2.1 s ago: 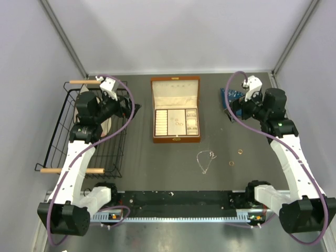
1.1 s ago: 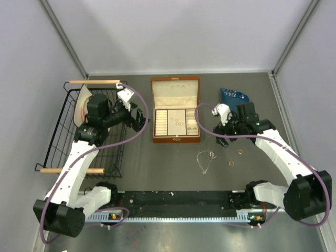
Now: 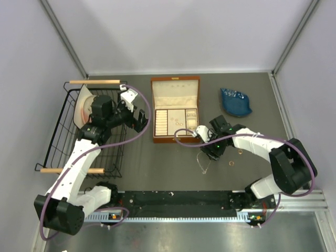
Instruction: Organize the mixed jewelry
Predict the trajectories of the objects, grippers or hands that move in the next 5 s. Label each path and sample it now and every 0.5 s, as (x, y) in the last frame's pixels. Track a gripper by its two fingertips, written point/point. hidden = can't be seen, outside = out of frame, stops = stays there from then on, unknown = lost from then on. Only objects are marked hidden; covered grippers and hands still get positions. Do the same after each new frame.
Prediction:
silver chain necklace: (206, 160) (206, 160) (206, 160) (206, 160) (206, 160) (207, 159) (212, 150) (208, 130) (204, 130) (202, 130) (203, 125)
robot's left gripper: (138, 108)/(151, 120) (138, 109)/(150, 120) (137, 109)/(150, 120) (137, 109)/(150, 120) (137, 109)/(150, 121) (137, 108)/(150, 120) (143, 109)/(154, 121) (167, 114)/(173, 126) (189, 108)/(193, 121) (199, 109)/(201, 120) (203, 113)/(204, 122)
robot's right gripper: (211, 158)/(215, 150) (210, 157)/(214, 150) (209, 160)/(213, 151) (208, 157)/(213, 149) (210, 153)/(213, 148) (212, 150)/(212, 150) (215, 139)/(215, 139) (208, 120)/(209, 120) (204, 114)/(205, 114) stops

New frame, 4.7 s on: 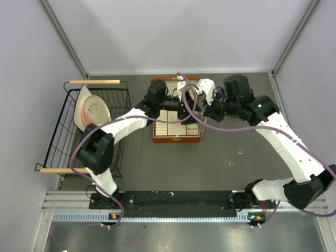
silver chain necklace: (203, 128) (203, 122) (204, 122) (205, 124) (204, 127) (206, 126) (202, 118) (194, 105) (183, 91) (180, 89) (180, 88)
robot's left gripper: (202, 110)/(203, 121) (203, 114)/(204, 121) (204, 116)/(204, 121) (205, 121)/(205, 124) (206, 125)/(206, 125) (205, 124)/(205, 124) (196, 111)/(196, 111) (185, 97)/(185, 97) (173, 86)/(173, 86) (169, 86)/(169, 86) (170, 84)/(170, 84)
robot's right gripper: (204, 114)/(204, 113) (205, 113)/(205, 113) (206, 113)/(206, 113) (206, 112)/(207, 112) (208, 112)/(208, 112) (209, 111)/(209, 111) (207, 112)/(208, 111) (196, 100)/(196, 100) (188, 85)/(188, 85) (185, 85)/(185, 84) (186, 81)/(186, 81)

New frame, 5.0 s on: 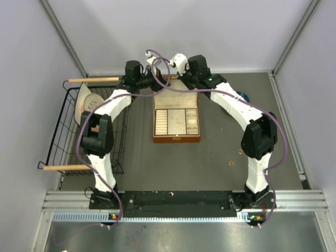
robot's left gripper: (170, 84)/(170, 84) (170, 85)/(170, 85) (170, 85)/(170, 85) (170, 85)/(170, 85) (170, 85)/(170, 85) (170, 85)/(170, 85) (169, 85)/(170, 86) (168, 90)/(169, 91) (165, 102)/(168, 105) (162, 104)/(167, 108) (164, 99)/(168, 105)
robot's right gripper: (186, 81)/(186, 81) (187, 84)/(187, 84) (187, 83)/(187, 82) (187, 84)/(187, 84) (188, 84)/(188, 84) (188, 84)/(188, 84) (188, 85)/(190, 84) (191, 93)/(193, 91) (193, 100)/(196, 98) (207, 109)/(211, 105) (205, 112)/(210, 108)

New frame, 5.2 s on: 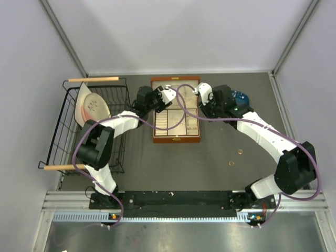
robot's left gripper: (161, 95)/(166, 102) (161, 92)/(167, 101) (161, 92)/(167, 102) (161, 93)/(165, 99) (163, 97)/(163, 97) (163, 99)/(163, 99) (164, 102)/(164, 102) (165, 108)/(165, 108) (163, 100)/(165, 105) (161, 94)/(166, 102) (163, 97)/(164, 97)
robot's right gripper: (205, 114)/(209, 110) (204, 116)/(208, 112) (206, 113)/(211, 109) (201, 97)/(208, 92) (201, 98)/(208, 93) (201, 98)/(208, 93) (201, 98)/(207, 93) (196, 104)/(202, 99) (190, 104)/(196, 100) stops

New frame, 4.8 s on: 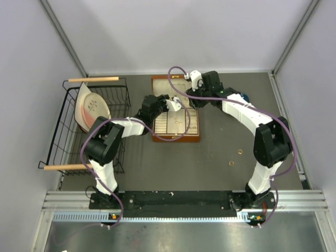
robot's left gripper: (163, 96)/(164, 98) (164, 98)/(164, 98) (165, 102)/(165, 102) (167, 108)/(167, 108) (165, 105)/(165, 105) (164, 105)/(164, 105) (163, 105)/(163, 105) (163, 104)/(163, 104) (163, 103)/(163, 103) (163, 99)/(165, 104) (162, 96)/(165, 103)
robot's right gripper: (190, 105)/(196, 100) (191, 106)/(196, 101) (190, 106)/(195, 102) (182, 111)/(188, 106) (177, 106)/(183, 101) (176, 106)/(182, 101) (177, 104)/(182, 101) (181, 100)/(182, 100) (181, 98)/(181, 98) stops

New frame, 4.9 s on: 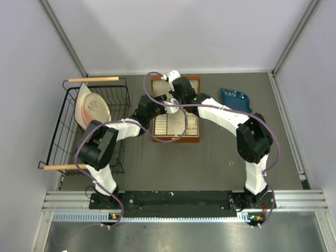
robot's left gripper: (162, 97)/(165, 103) (163, 93)/(166, 100) (164, 93)/(167, 99) (164, 94)/(167, 101) (160, 96)/(164, 103) (160, 95)/(163, 102) (161, 96)/(162, 99) (162, 97)/(162, 97) (162, 99)/(162, 99) (162, 100)/(162, 100) (164, 105)/(164, 105)

